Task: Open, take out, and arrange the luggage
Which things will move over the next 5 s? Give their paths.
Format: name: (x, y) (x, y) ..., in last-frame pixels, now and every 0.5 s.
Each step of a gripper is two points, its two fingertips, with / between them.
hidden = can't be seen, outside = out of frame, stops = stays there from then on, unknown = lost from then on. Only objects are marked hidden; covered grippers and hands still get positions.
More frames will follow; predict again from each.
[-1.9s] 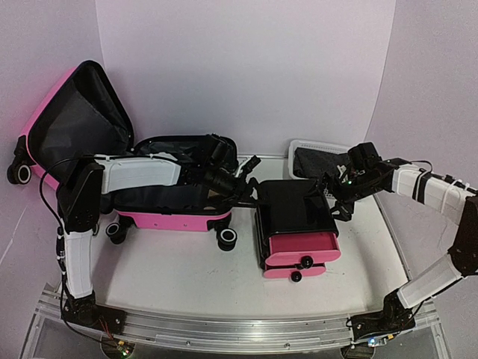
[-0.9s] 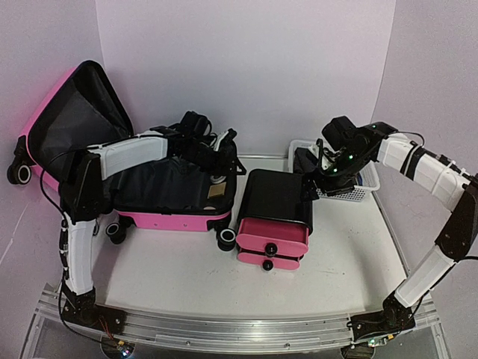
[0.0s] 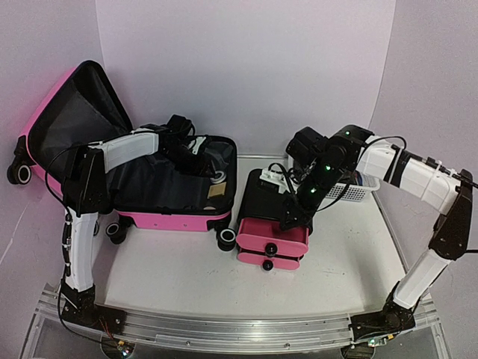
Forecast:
round silver and blue jar: (217, 177) (217, 177) (217, 177) (217, 177) (217, 177) (218, 178) (220, 170) (237, 189) (261, 235) (266, 238) (266, 240)
robot's left gripper: (203, 175)/(215, 176) (202, 176)/(216, 178) (211, 173)/(225, 175) (211, 176)/(227, 178) (214, 175)/(230, 176) (217, 180)/(230, 181) (208, 163)/(222, 165) (238, 174)/(243, 194) (267, 229)/(264, 252) (272, 228)/(269, 251) (271, 225)/(267, 254)
robot's right gripper: (282, 230)/(283, 228) (279, 249)/(283, 241) (274, 243)/(287, 226) (269, 229)/(284, 214) (270, 229)/(286, 213) (270, 228)/(286, 213) (273, 224)/(290, 208) (304, 193)/(332, 183) (311, 189)/(339, 181) (309, 190)/(337, 183) (306, 192)/(333, 185)

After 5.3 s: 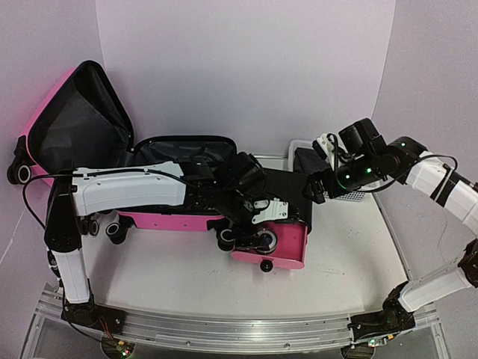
black and pink drawer organizer: (273, 218) (273, 218) (273, 218) (274, 214) (277, 211) stops
round silver and blue jar: (265, 241) (264, 241) (264, 241) (267, 231) hidden hidden hidden hidden hidden hidden hidden
robot's left gripper: (271, 221)/(269, 250) (218, 160)/(228, 181) (184, 155)/(202, 164) (174, 151)/(193, 157) (175, 151)/(193, 156) (177, 151)/(194, 156) (177, 151)/(195, 156) (177, 151)/(194, 156) (177, 152)/(195, 157) (180, 155)/(198, 160) (206, 177)/(222, 178)
robot's right gripper: (303, 196)/(328, 187) (274, 239)/(278, 219) (237, 278)/(239, 270) (247, 269)/(250, 255) (253, 249)/(260, 226) (255, 247)/(264, 220) (252, 251)/(262, 221) (250, 256)/(259, 228) (245, 267)/(254, 242) (242, 261)/(255, 233) (259, 215)/(279, 191)

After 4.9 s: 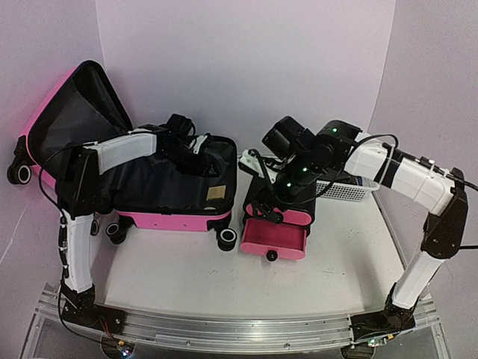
robot's left gripper: (204, 174)/(219, 176) (211, 187)/(230, 191) (210, 188)/(225, 193) (200, 183)/(215, 189) (201, 183)/(216, 187) (207, 188)/(224, 186) (204, 198)/(222, 194) (203, 194)/(224, 192) (203, 194)/(227, 201) (200, 190)/(224, 198) (201, 190)/(225, 196)
robot's right gripper: (255, 217)/(274, 192) (264, 223)/(284, 199) (264, 223)/(284, 199) (263, 223)/(283, 200) (263, 223)/(283, 200) (279, 190)/(304, 179) (296, 153)/(321, 154) (297, 153)/(322, 155) (297, 153)/(321, 155) stops

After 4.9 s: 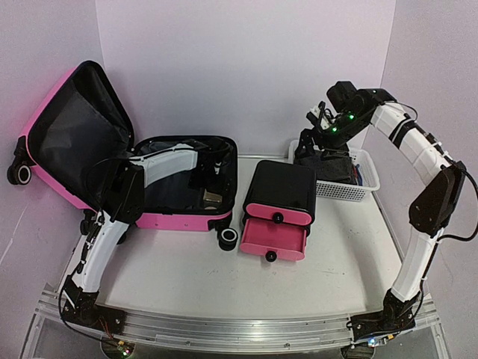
flat tan square box: (213, 197) (212, 197) (209, 194) hidden (214, 183) stops
robot's left gripper: (201, 190)/(225, 196) (198, 191)/(222, 199) (187, 191)/(208, 200) (194, 195)/(206, 196) (198, 191)/(204, 190) (195, 185)/(213, 183) (198, 170)/(221, 173) (199, 180)/(221, 186) (197, 177)/(217, 185) (190, 179)/(213, 183) (211, 173)/(225, 166)

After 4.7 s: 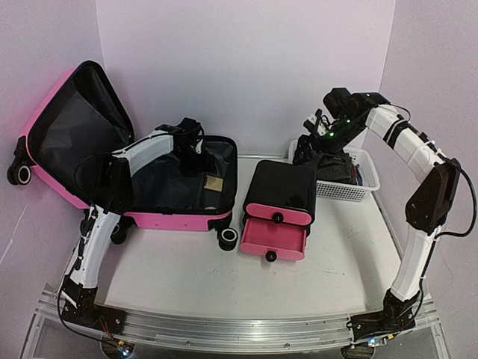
flat tan square box: (214, 183) (214, 184) (214, 184) (216, 184) (218, 184) (221, 183) (220, 184) (216, 182) (209, 154) (212, 135) (221, 149)
robot's left gripper: (200, 177)/(218, 174) (208, 176)/(225, 169) (207, 180)/(226, 174) (206, 184)/(226, 179) (213, 188)/(233, 182) (218, 187)/(234, 178) (218, 189)/(233, 182) (216, 188)/(229, 182) (205, 160)/(218, 151) (208, 131)/(223, 133) (212, 148)/(226, 161)
robot's right gripper: (294, 164)/(318, 167) (291, 162)/(315, 167) (292, 160)/(316, 165) (292, 160)/(316, 165) (293, 161)/(316, 166) (293, 164)/(316, 168) (293, 164)/(316, 169) (293, 164)/(317, 169) (293, 158)/(317, 164) (273, 123)/(291, 139) (219, 131)/(230, 143)

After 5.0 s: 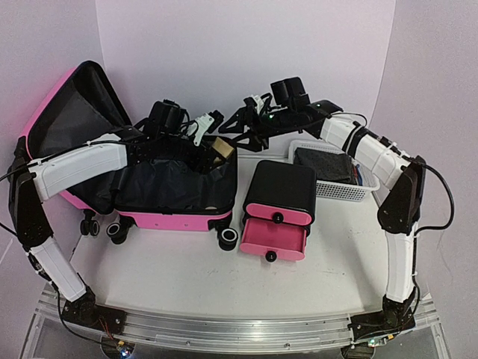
flat tan square box: (221, 149) (222, 149) (220, 146) (231, 156) (266, 174) (276, 220) hidden hidden hidden hidden hidden
robot's left gripper: (212, 149)/(226, 161) (211, 149)/(225, 162) (210, 147)/(224, 159) (203, 144)/(225, 162) (154, 129)/(178, 129) (167, 151)/(189, 145) (168, 152)/(189, 145) stops
robot's right gripper: (219, 131)/(230, 143) (225, 148)/(232, 155) (222, 145)/(224, 147) (229, 148)/(230, 150) (282, 164)/(282, 162) (282, 228)/(281, 225) (272, 229)/(272, 226) (267, 229)/(267, 226) (270, 245)/(269, 229) (266, 255)/(266, 240) (258, 262)/(258, 259)

